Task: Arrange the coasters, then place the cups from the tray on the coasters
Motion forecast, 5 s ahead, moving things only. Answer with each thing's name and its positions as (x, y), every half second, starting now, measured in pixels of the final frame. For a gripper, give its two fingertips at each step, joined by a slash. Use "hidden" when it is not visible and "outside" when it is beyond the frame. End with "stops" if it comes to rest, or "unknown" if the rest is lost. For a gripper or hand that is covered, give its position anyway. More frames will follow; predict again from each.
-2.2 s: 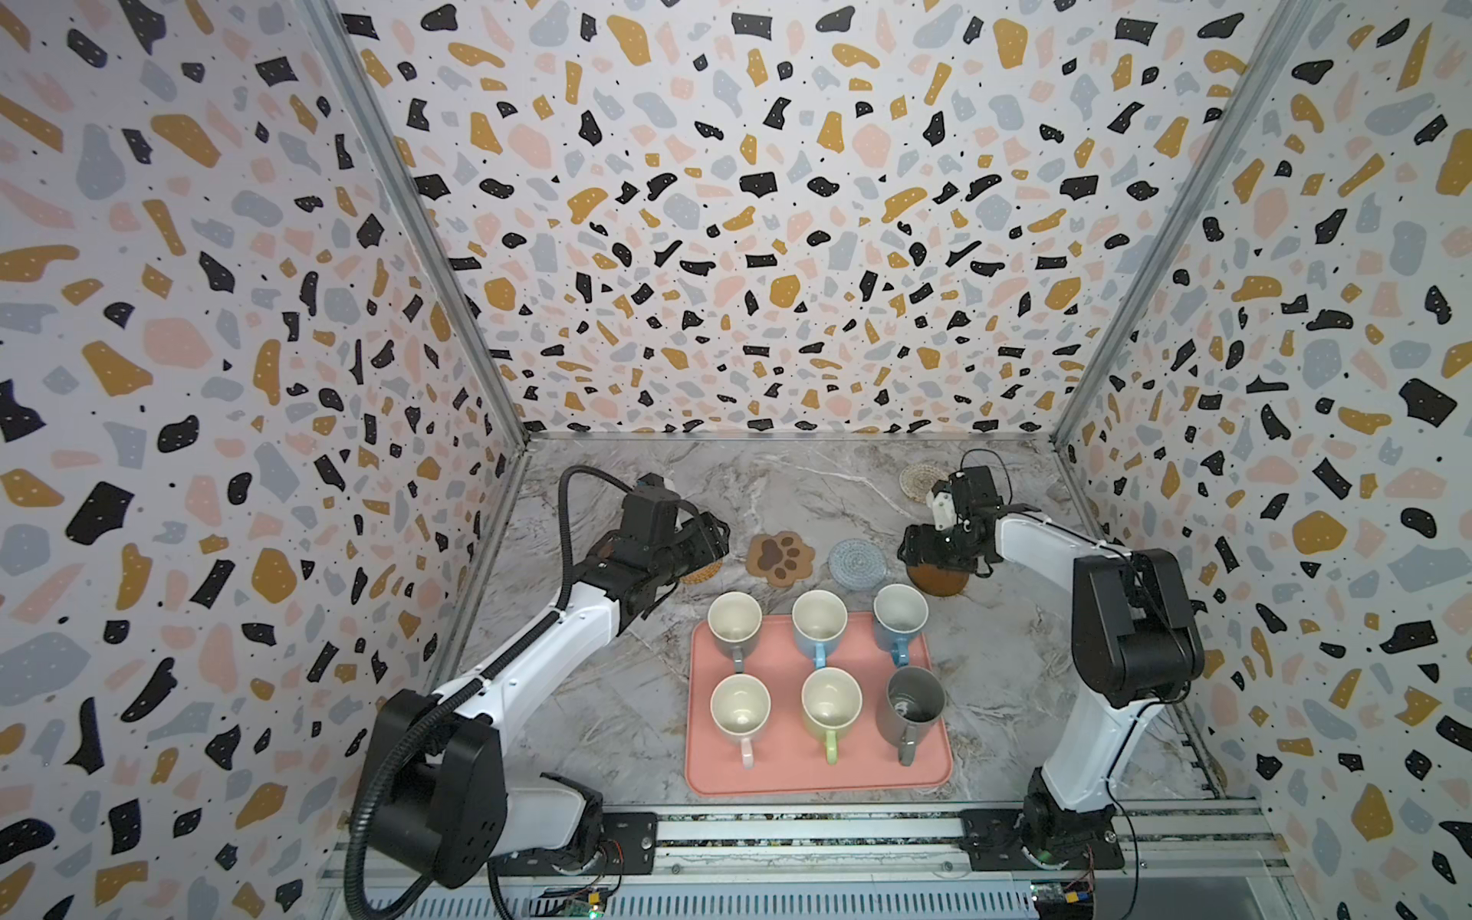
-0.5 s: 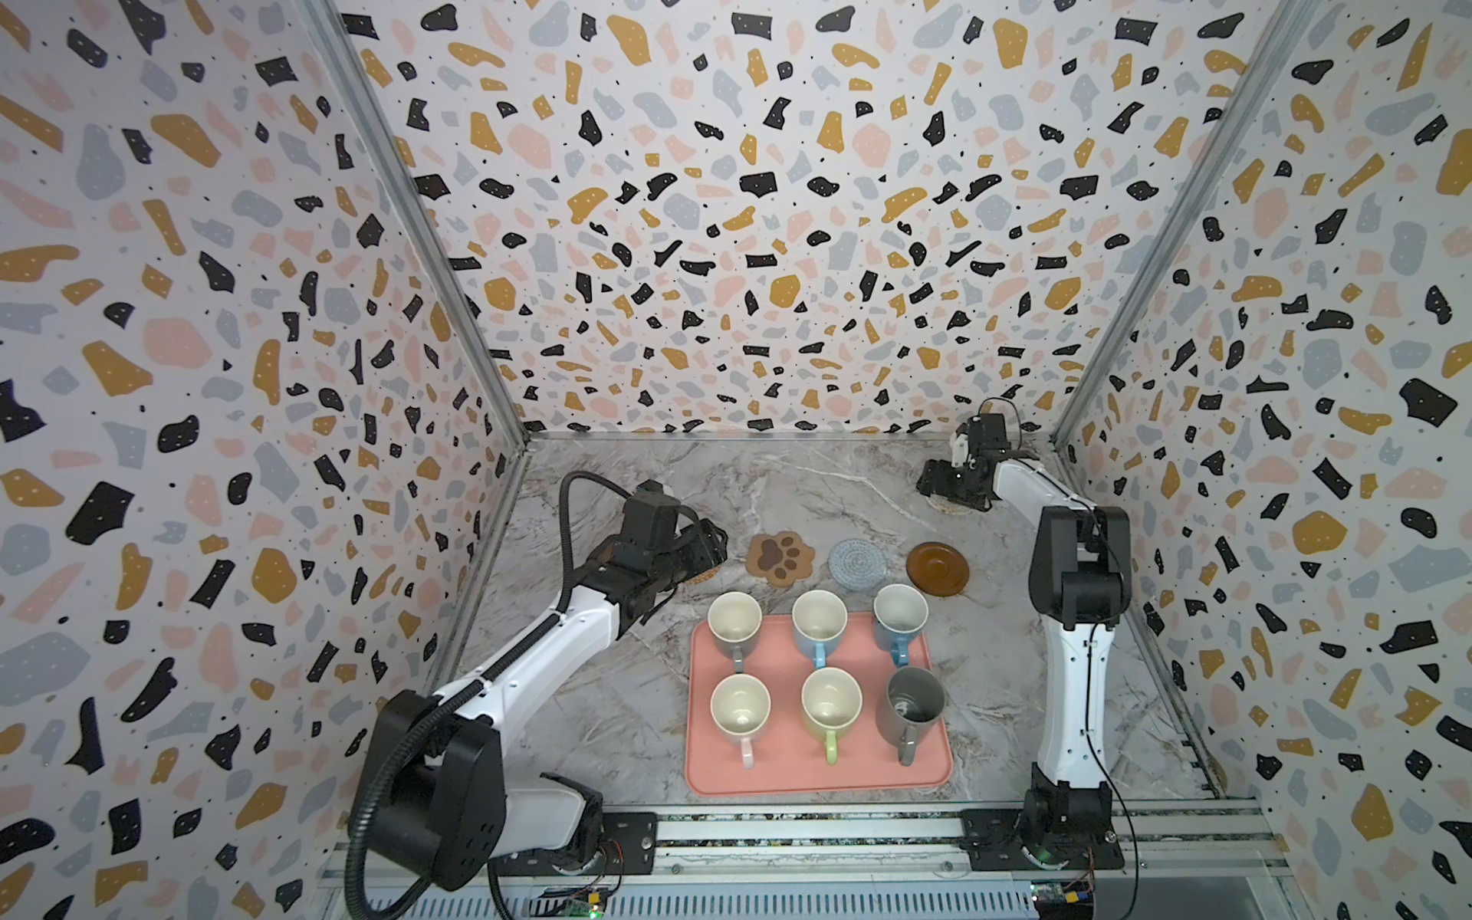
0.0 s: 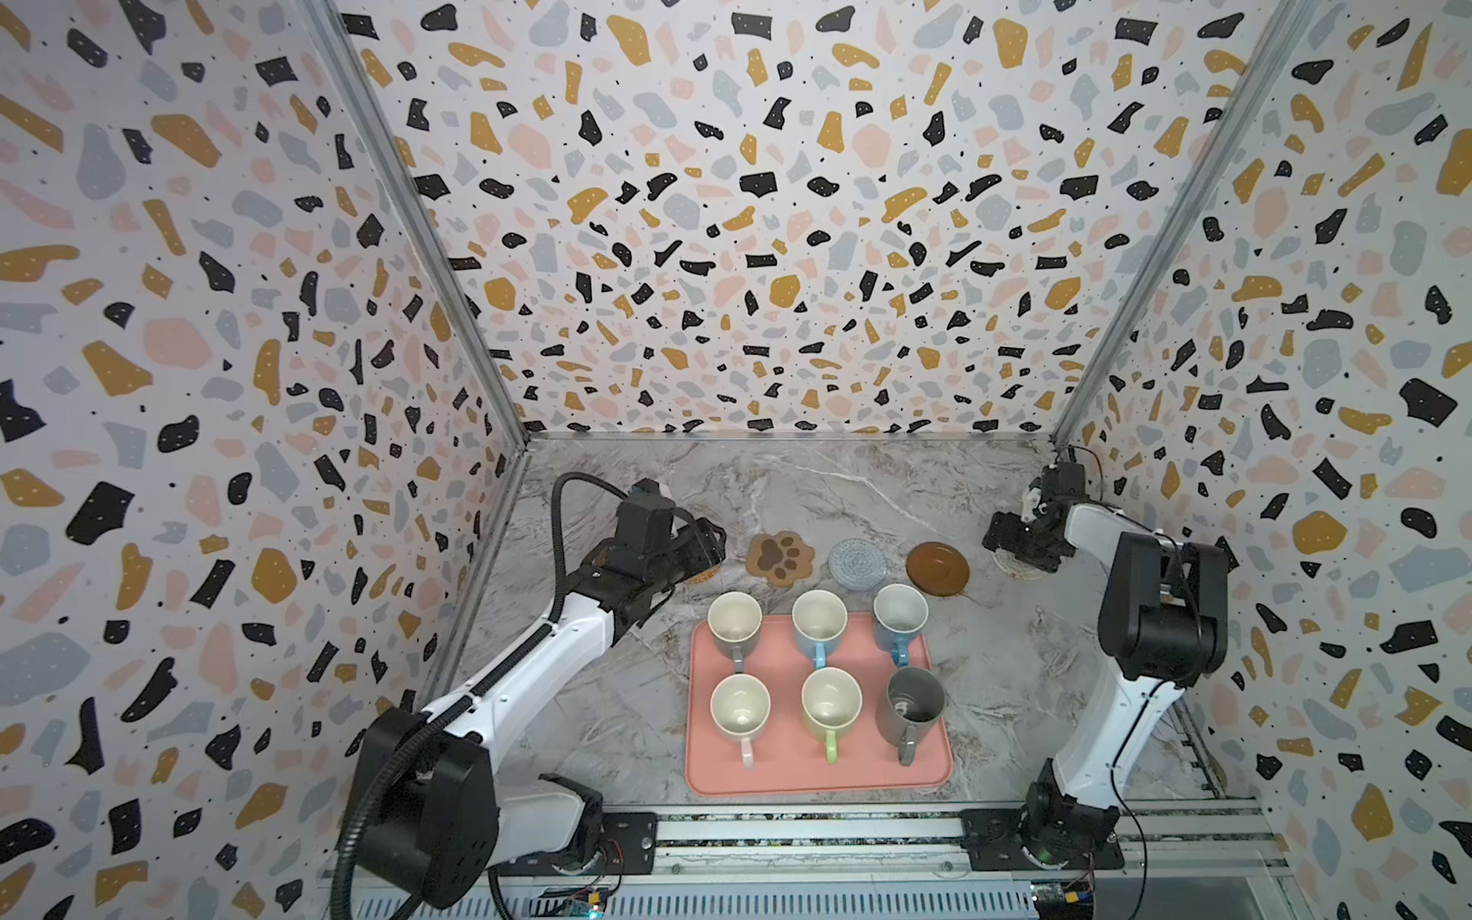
left gripper: (722, 531)/(718, 554) (722, 532)/(717, 556) (720, 536)/(715, 561) (719, 536)/(715, 561) (717, 536)/(713, 561) (714, 536)/(709, 562) (707, 540)/(702, 566) (701, 550)/(696, 575) stops
right gripper: (987, 547)/(994, 531) (983, 566)/(989, 550) (975, 566)/(982, 549) (973, 563)/(983, 544) (978, 548)/(989, 527) (983, 532)/(993, 509) (945, 546)/(951, 523) (899, 605)/(901, 580) (897, 651)/(897, 626) stops

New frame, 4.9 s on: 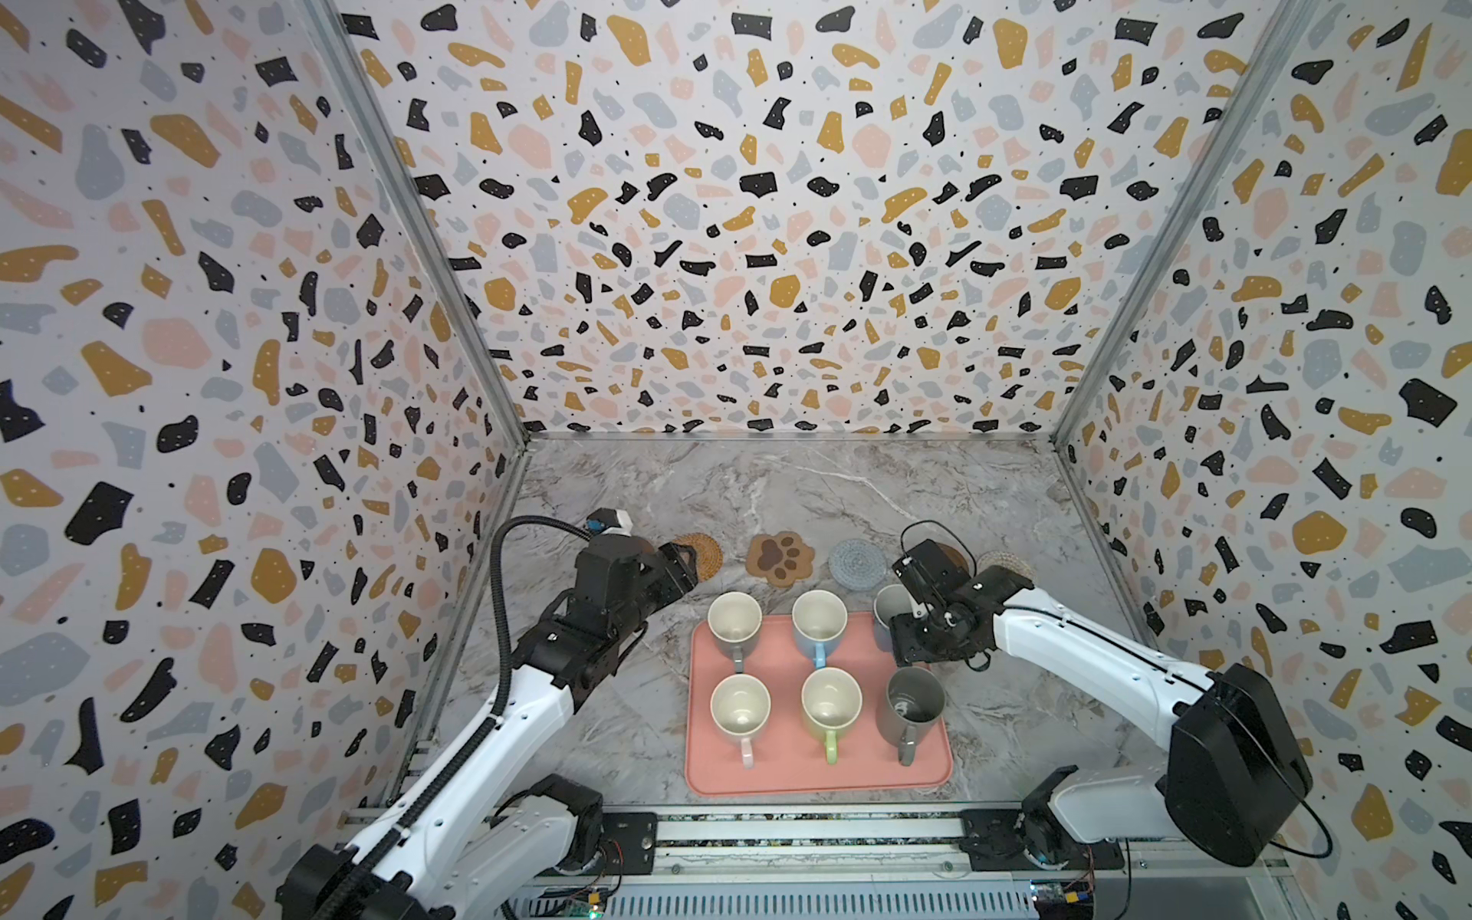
dark blue mug: (899, 619) (902, 614) (902, 614) (902, 616) (902, 616) (902, 616) (900, 609) (897, 599) (905, 590) (943, 564) (1002, 547)
right gripper: (895, 655)/(897, 635) (902, 655)/(904, 635) (904, 658)/(906, 639) (899, 658)/(904, 644) (899, 658)/(904, 646) (899, 658)/(904, 646) (896, 651)/(901, 639) (895, 641)/(899, 629) (901, 632)/(905, 620) (937, 604)/(942, 593) (988, 581)/(995, 572)

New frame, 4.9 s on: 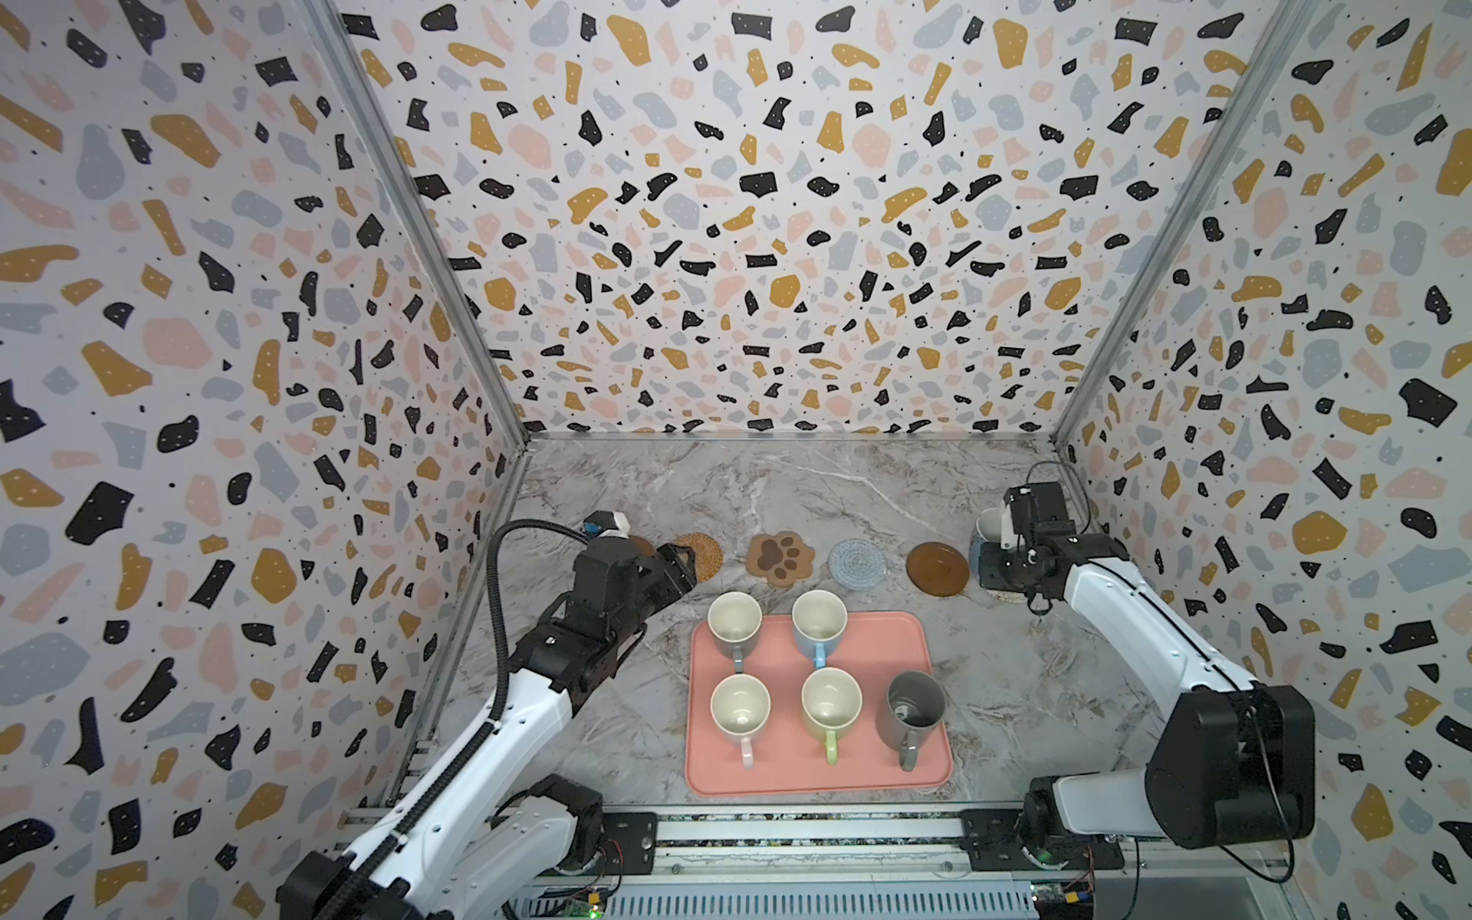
right gripper: (984, 582)/(991, 573) (1003, 577)/(1010, 568) (1004, 586)/(1011, 576) (1007, 589)/(1014, 580) (1009, 591)/(1016, 581) (1017, 593)/(1024, 584) (1019, 593)/(1026, 584) (1017, 593)/(1024, 584) (1019, 593)/(1026, 584) (1019, 593)/(1026, 578) (1024, 570)/(1029, 549)

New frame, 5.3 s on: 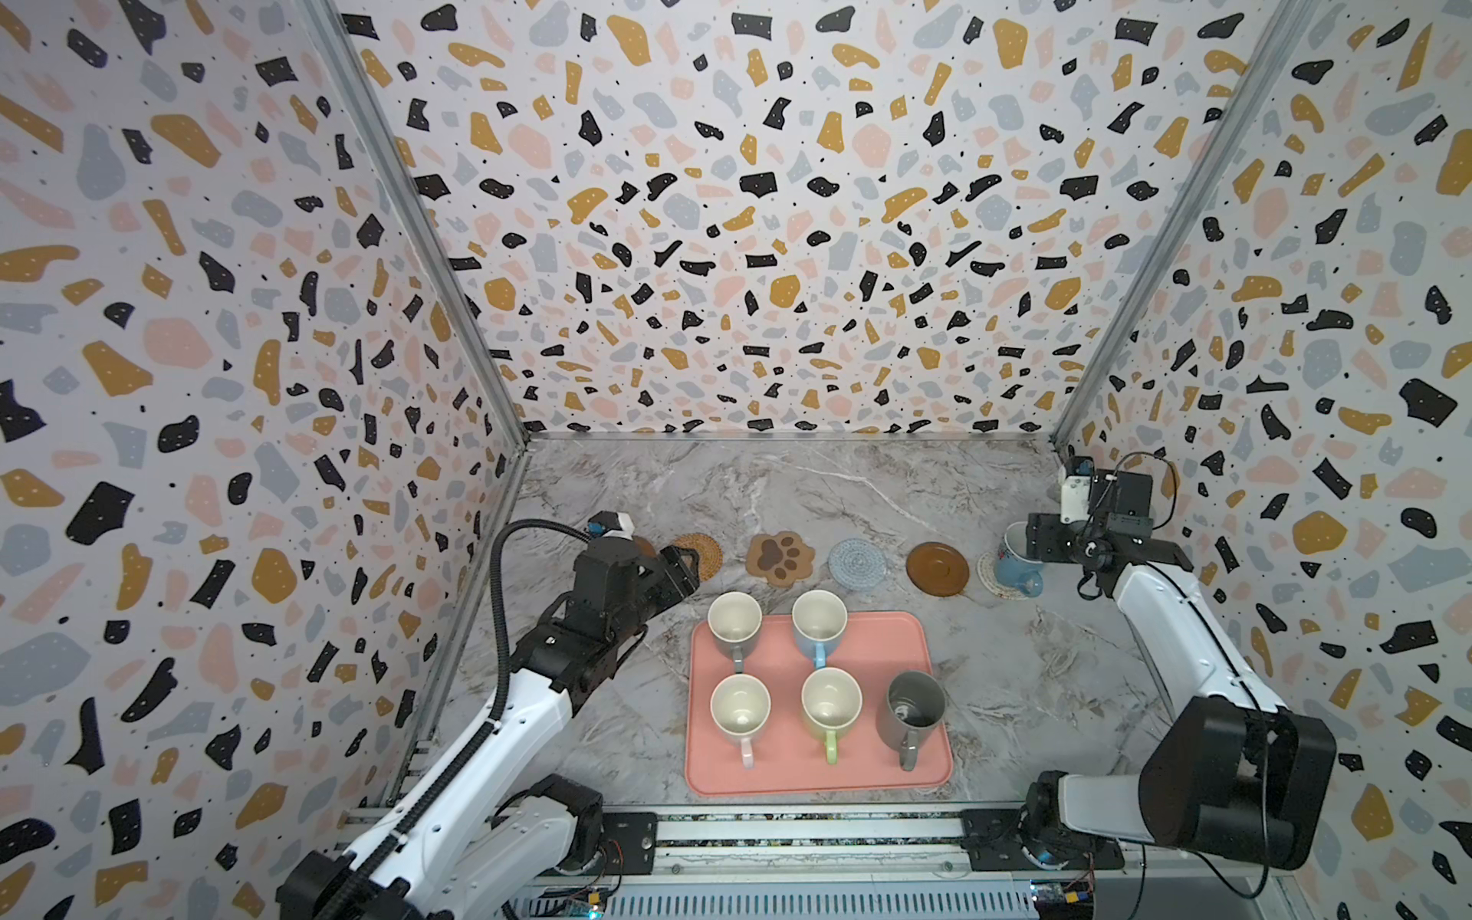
right gripper: (1028, 554)/(1030, 531) (1005, 543)/(1007, 520) (975, 549)/(978, 525) (920, 569)/(919, 542) (844, 606)/(839, 579) (803, 655)/(796, 630) (805, 660)/(798, 635) (810, 661)/(804, 639) (818, 662)/(814, 642) (838, 661)/(835, 641) (850, 655)/(845, 640)

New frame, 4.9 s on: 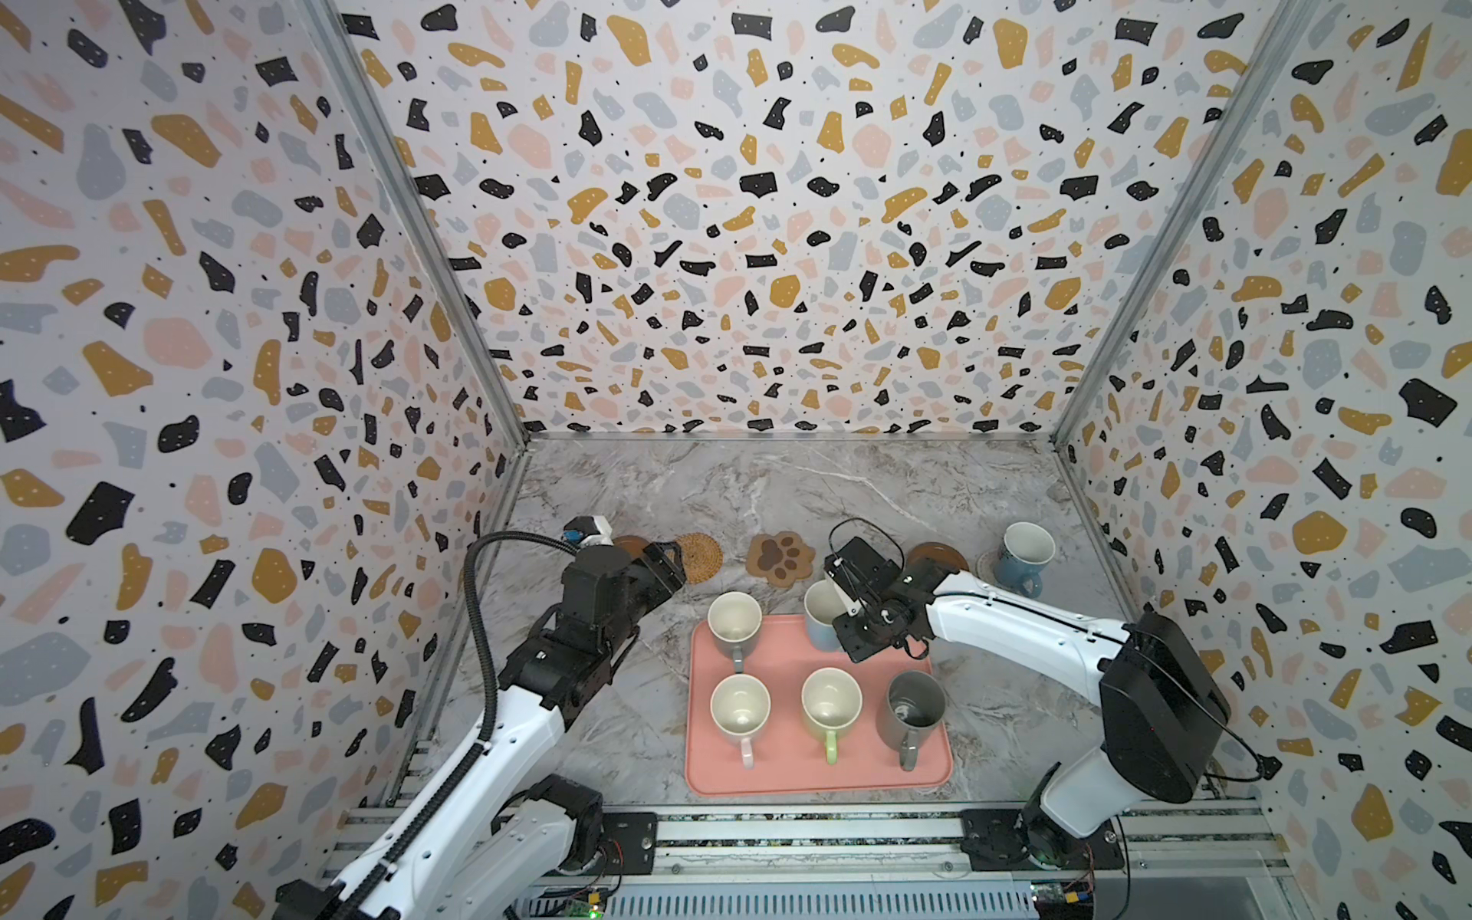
light blue mug: (830, 616) (833, 616) (835, 614) (839, 611) (852, 596) (885, 565) (939, 535) (950, 534) (948, 534) (943, 541) (942, 545)
right gripper: (849, 655)/(844, 639) (853, 655)/(849, 642) (858, 658)/(853, 644) (860, 656)/(855, 642) (869, 643)/(866, 629) (892, 614)/(891, 600) (931, 574)/(934, 562) stops

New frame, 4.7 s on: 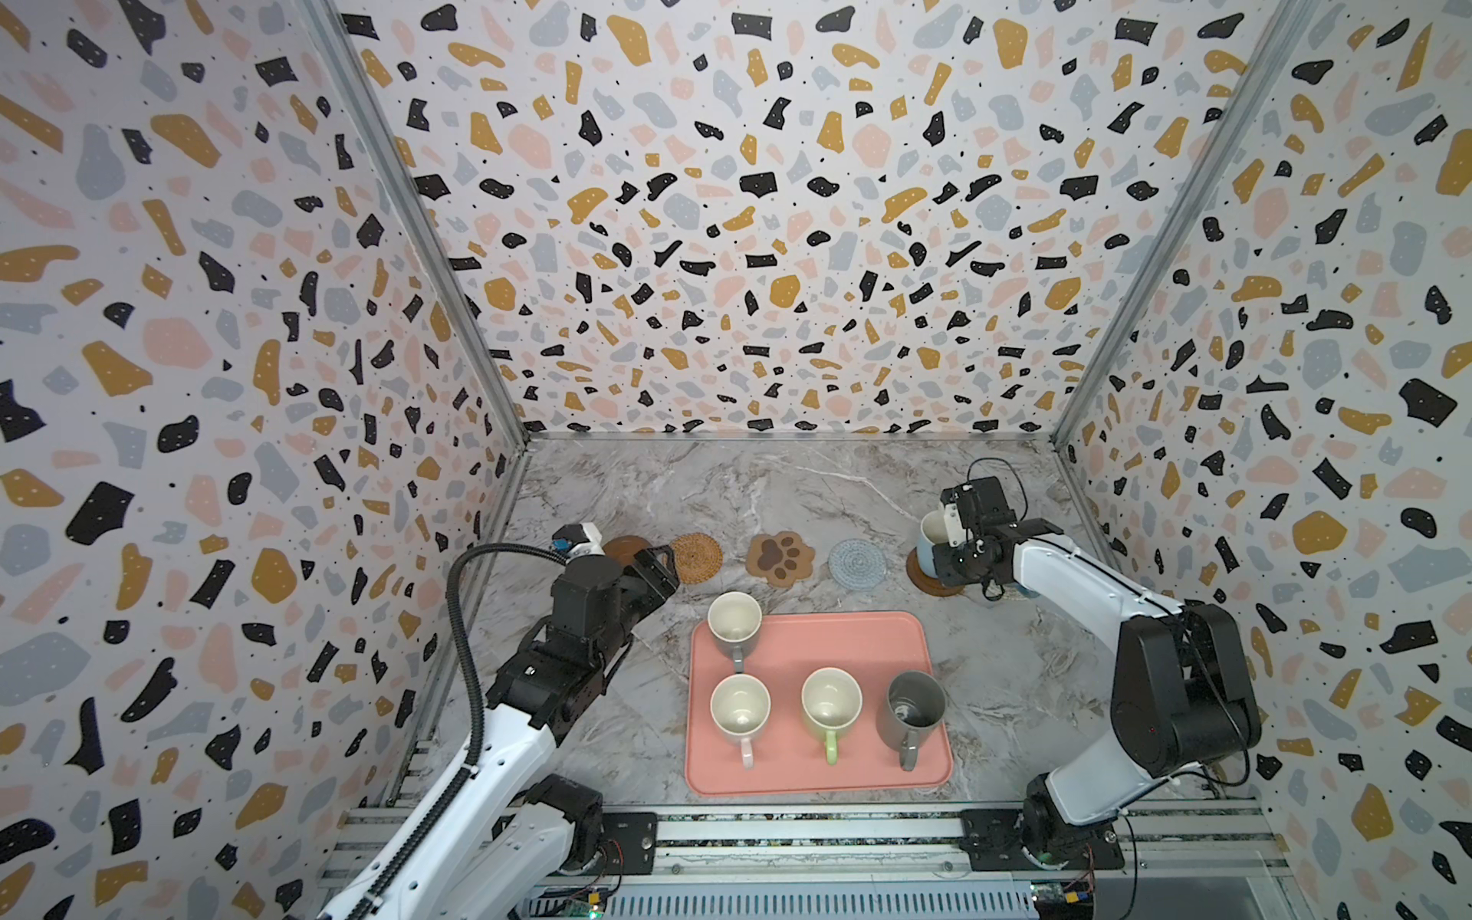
right gripper: (938, 575)/(943, 563) (940, 576)/(944, 565) (941, 577)/(945, 566) (941, 577)/(945, 566) (941, 579)/(945, 567) (941, 581)/(945, 570) (943, 582)/(947, 570) (943, 584)/(948, 570) (944, 584)/(948, 568) (949, 577)/(951, 557) (961, 550)/(961, 527)

